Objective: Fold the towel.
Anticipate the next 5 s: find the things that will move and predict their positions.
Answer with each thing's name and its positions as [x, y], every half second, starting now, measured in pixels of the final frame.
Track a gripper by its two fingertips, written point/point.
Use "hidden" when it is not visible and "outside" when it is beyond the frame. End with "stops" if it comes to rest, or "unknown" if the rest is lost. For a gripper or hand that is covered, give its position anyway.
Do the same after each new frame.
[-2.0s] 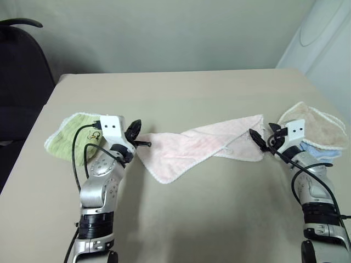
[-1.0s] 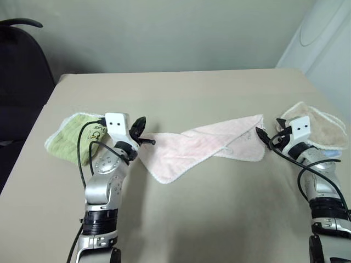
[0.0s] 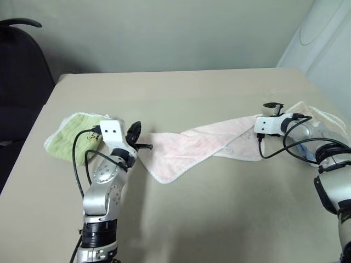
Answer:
pink towel: [202, 146] [202, 146] [202, 146] [202, 146] [202, 145] [202, 144] [201, 124] [200, 77] [204, 141] [202, 142] [182, 88]
left gripper: [139, 121]/[140, 122] [139, 122]/[141, 123] [144, 140]/[146, 148] [157, 166]/[159, 186] [171, 165]/[170, 186] [167, 174]/[167, 178] [155, 83]/[157, 86] [120, 43]/[122, 46] [127, 142]/[129, 145] [132, 145]/[133, 147] [95, 54]/[97, 57]
right gripper: [258, 125]/[263, 105] [256, 122]/[258, 112] [256, 120]/[257, 118] [258, 121]/[259, 120] [261, 123]/[262, 121] [260, 123]/[261, 121] [268, 90]/[269, 89] [295, 59]/[297, 55] [292, 130]/[293, 128] [284, 124]/[285, 121] [284, 77]/[286, 74]

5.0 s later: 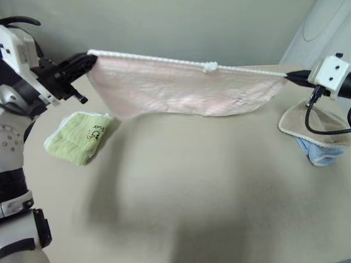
pink towel: [182, 88] [199, 156] [184, 157] [183, 155] [183, 155] [183, 155] [186, 154] [193, 153] [200, 151] [209, 150] [205, 152]
left gripper: [95, 54]/[97, 57] [115, 168]/[117, 171] [109, 157]/[111, 159] [118, 159]/[120, 161] [121, 149]/[131, 157] [131, 137]/[147, 150] [142, 135]/[159, 151] [143, 139]/[160, 155] [144, 143]/[161, 159] stops
right gripper: [284, 77]/[286, 74] [290, 146]/[291, 144] [257, 125]/[258, 123] [246, 118]/[247, 116] [252, 124]/[253, 120] [255, 128]/[255, 125] [255, 132]/[255, 130] [261, 130]/[261, 128] [268, 128]/[268, 126] [269, 127]/[269, 124] [252, 128]/[255, 124]

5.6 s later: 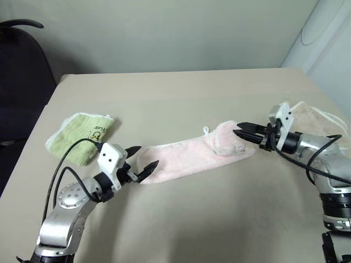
pink towel: [200, 155] [200, 155] [200, 154] [204, 154] [205, 154] [200, 151] [203, 146] [215, 142] [228, 144] stops
left gripper: [141, 146]/[159, 161] [132, 158]/[148, 161] [131, 178]/[142, 175] [151, 173]/[155, 172] [151, 170]/[154, 166] [144, 161]/[146, 157] [160, 133]/[162, 131] [214, 125]/[216, 124] [259, 133]/[261, 132] [247, 100]/[255, 99] [167, 116]/[179, 116]
right gripper: [233, 130]/[237, 124] [220, 145]/[222, 144] [216, 138]/[217, 136] [218, 130]/[219, 128] [220, 126]/[221, 125] [222, 123]/[222, 122] [231, 114]/[232, 112] [247, 108]/[248, 107] [275, 102]/[277, 101] [275, 101]/[277, 100] [250, 140]/[257, 126]

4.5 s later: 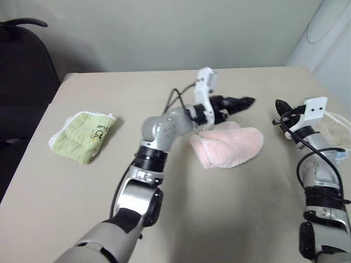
left gripper: [247, 100]/[255, 99] [167, 116]/[179, 116] [159, 129]/[173, 129] [165, 130]/[179, 130] [168, 131]/[182, 131] [183, 134]/[197, 138] [197, 137]/[206, 140] [212, 140]/[215, 142] [202, 133]/[204, 135] [199, 133]/[202, 133] [207, 142]/[211, 141]
right gripper: [275, 101]/[277, 100] [250, 140]/[257, 126] [240, 166]/[244, 145] [242, 160]/[244, 144] [248, 138]/[251, 135] [246, 132]/[251, 130] [237, 136]/[242, 133] [228, 138]/[230, 136] [242, 134]/[243, 132] [252, 129]/[260, 124] [253, 129]/[267, 121]

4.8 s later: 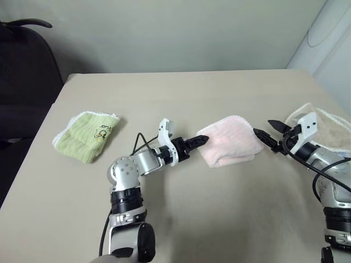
pink towel: [228, 142] [229, 142] [230, 142] [232, 143] [235, 143] [236, 143] [237, 142] [234, 135] [231, 128] [183, 109] [128, 112]
left gripper: [206, 139]/[209, 138] [210, 147]/[214, 146] [214, 155]/[218, 154] [216, 158]/[222, 155] [222, 149]/[226, 141] [226, 148]/[231, 141] [231, 148]/[237, 144] [228, 139]/[232, 135] [224, 129]/[227, 126] [182, 110]/[183, 105] [126, 119]/[127, 112]
right gripper: [253, 129]/[268, 121] [252, 129]/[267, 121] [252, 129]/[266, 121] [251, 129]/[266, 122] [252, 129]/[268, 122] [252, 128]/[268, 121] [253, 127]/[270, 120] [259, 122]/[277, 115] [265, 116]/[284, 111] [267, 110]/[285, 105] [261, 108]/[278, 103]

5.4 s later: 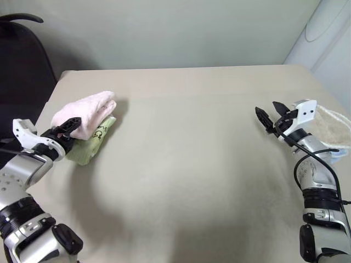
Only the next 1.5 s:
left gripper: [81, 127]/[81, 118] [112, 131]/[114, 123] [150, 133]/[156, 132] [173, 134]/[182, 138]
right gripper: [256, 107]/[273, 101] [250, 113]/[261, 109] [245, 120]/[250, 117] [243, 123]/[244, 122]

